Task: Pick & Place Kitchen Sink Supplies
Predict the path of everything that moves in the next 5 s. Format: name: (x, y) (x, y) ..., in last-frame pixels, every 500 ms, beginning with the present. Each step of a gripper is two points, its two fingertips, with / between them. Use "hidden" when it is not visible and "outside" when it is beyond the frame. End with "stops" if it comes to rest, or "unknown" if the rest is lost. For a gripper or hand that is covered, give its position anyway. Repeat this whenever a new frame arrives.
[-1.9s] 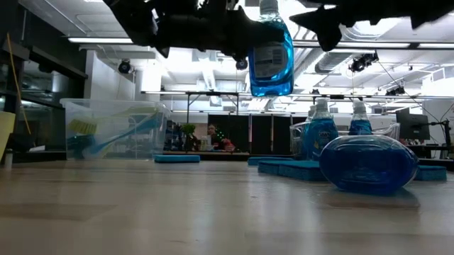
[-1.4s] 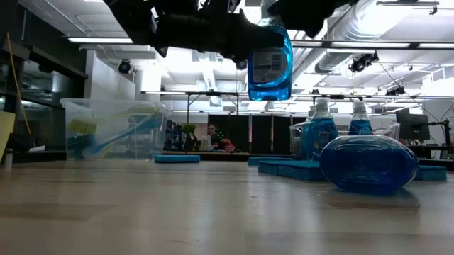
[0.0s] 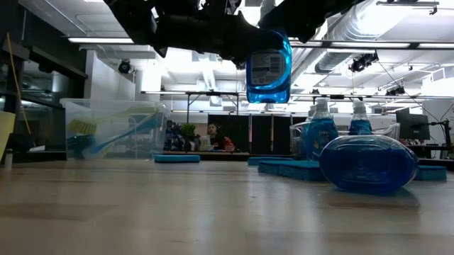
blue dish soap bottle: (268, 57) (261, 55) (262, 60) (268, 73) (287, 68) (312, 64) (332, 75) (336, 93) (337, 112) (334, 126) (331, 125)
robot's left gripper: (281, 46)/(281, 41) (276, 47)/(276, 43) (268, 50)/(266, 46) (255, 57)/(254, 50) (230, 69)/(227, 64) (222, 87)/(219, 83) (220, 93)/(217, 86) stops
robot's right gripper: (258, 25)/(257, 33) (256, 26)/(257, 33) (254, 26)/(255, 33) (260, 45)/(263, 50) (277, 42)/(281, 46) (306, 42)/(312, 44) (327, 58)/(335, 59) (333, 73)/(342, 73) (327, 97)/(336, 97) (324, 109)/(334, 110) (322, 108)/(331, 109)

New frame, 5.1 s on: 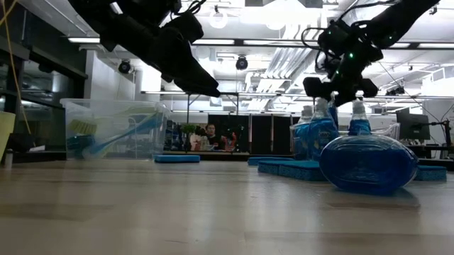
blue dish soap bottle: (331, 125) (333, 123) (333, 130) (333, 131) stops
robot's left gripper: (219, 94)/(217, 85) (219, 94)/(217, 84) (219, 94)/(217, 84) (219, 94)/(217, 84) (219, 94)/(217, 84) (219, 95)/(217, 84) (219, 94)/(218, 84) (219, 95)/(218, 83) (219, 95)/(219, 82) (221, 94)/(222, 78) (225, 107)/(225, 86)
robot's right gripper: (321, 107)/(330, 107) (322, 103)/(331, 103) (320, 108)/(328, 109) (317, 115)/(325, 116) (316, 115)/(326, 116) (317, 93)/(328, 95) (315, 59)/(324, 64) (307, 45)/(313, 52) (309, 25)/(313, 36) (312, 38)/(310, 46) (311, 64)/(304, 61)

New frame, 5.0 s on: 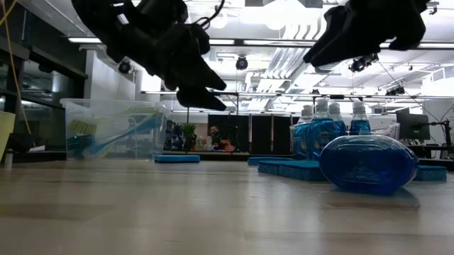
blue dish soap bottle: (368, 164) (368, 164) (368, 164) (368, 164) (368, 164) (368, 164) (367, 164) (365, 164) (360, 163) (362, 162) (353, 162)
blue sponge: (312, 170) (312, 170) (312, 170) (312, 170) (312, 170) (312, 170) (312, 170) (311, 170) (299, 170) (293, 169) (293, 169)
blue sponge: (286, 167) (286, 167) (286, 167) (286, 167) (286, 167) (286, 167) (286, 167) (286, 167) (275, 166) (269, 166) (269, 166)
robot's left gripper: (225, 107)/(225, 86) (230, 109)/(230, 85) (230, 109)/(229, 85) (229, 111)/(229, 86) (230, 108)/(233, 73) (257, 106)/(263, 57) (340, 123)/(371, 63) (342, 137)/(387, 72) (348, 137)/(398, 64) (354, 144)/(406, 72) (357, 141)/(407, 68)
robot's right gripper: (311, 64)/(304, 61) (334, 80)/(317, 74) (362, 97)/(338, 87) (384, 132)/(355, 112) (439, 135)/(398, 112) (421, 166)/(388, 139) (428, 171)/(392, 143) (409, 170)/(376, 143) (390, 175)/(359, 151) (373, 169)/(353, 153) (376, 166)/(358, 151)

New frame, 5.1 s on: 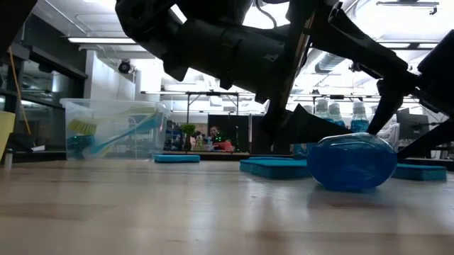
blue dish soap bottle: (352, 161) (348, 164) (345, 163) (340, 163) (336, 162) (336, 162) (336, 162) (336, 162) (337, 162) (340, 162) (344, 162)
robot's left gripper: (356, 141)/(407, 69) (354, 142)/(405, 73) (352, 143)/(402, 78) (349, 142)/(400, 80) (335, 148)/(385, 104) (335, 150)/(384, 107) (335, 151)/(385, 107) (335, 152)/(386, 105) (338, 150)/(388, 101) (340, 149)/(391, 98) (342, 146)/(392, 94)
robot's right gripper: (379, 166)/(360, 150) (399, 145)/(380, 131) (390, 68)/(385, 75) (387, 76)/(388, 88) (377, 92)/(384, 105) (405, 126)/(394, 129) (409, 142)/(376, 132) (391, 169)/(352, 155) (377, 168)/(340, 158) (381, 186)/(358, 181) (383, 182)/(361, 177)

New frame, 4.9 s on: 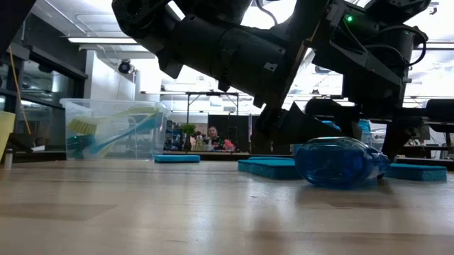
blue dish soap bottle: (341, 162) (354, 161) (352, 151) (348, 138) (340, 119) (331, 98) (333, 89) (336, 87) (352, 96) (362, 107) (357, 114)
robot's left gripper: (341, 147)/(392, 95) (361, 126)/(417, 69) (334, 129)/(391, 93) (332, 108)/(388, 72) (286, 69)/(332, 45) (278, 55)/(327, 30) stops
robot's right gripper: (383, 183)/(360, 178) (390, 171)/(368, 166) (387, 157)/(368, 153) (368, 120)/(352, 116) (366, 115)/(351, 111) (346, 80)/(334, 76) (350, 68)/(339, 65) (352, 65)/(341, 63) (360, 71)/(349, 70) (368, 76)/(356, 76) (363, 86)/(352, 86)

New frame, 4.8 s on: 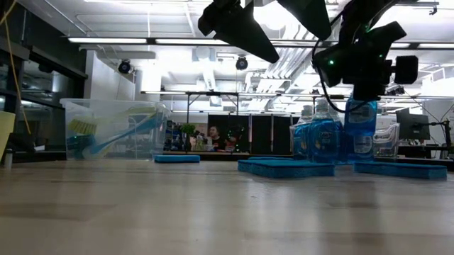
blue dish soap bottle: (360, 112) (352, 118) (348, 134) stops
robot's left gripper: (277, 58)/(326, 33) (277, 59)/(327, 32) (277, 59)/(327, 32) (277, 59)/(327, 32) (278, 58)/(329, 30) (309, 43)/(358, 13) (321, 64)/(352, 37) (324, 43)/(350, 10) (259, 26)/outside (242, 34)/(239, 10) (242, 33)/(222, 13)
robot's right gripper: (368, 81)/(356, 82) (359, 92)/(348, 92) (362, 98)/(345, 97) (362, 86)/(345, 83) (370, 67)/(359, 57) (377, 53)/(371, 54) (434, 89)/(416, 97) (409, 88)/(391, 96) (406, 89)/(387, 97) (429, 127)/(421, 135) (378, 140)/(382, 143)

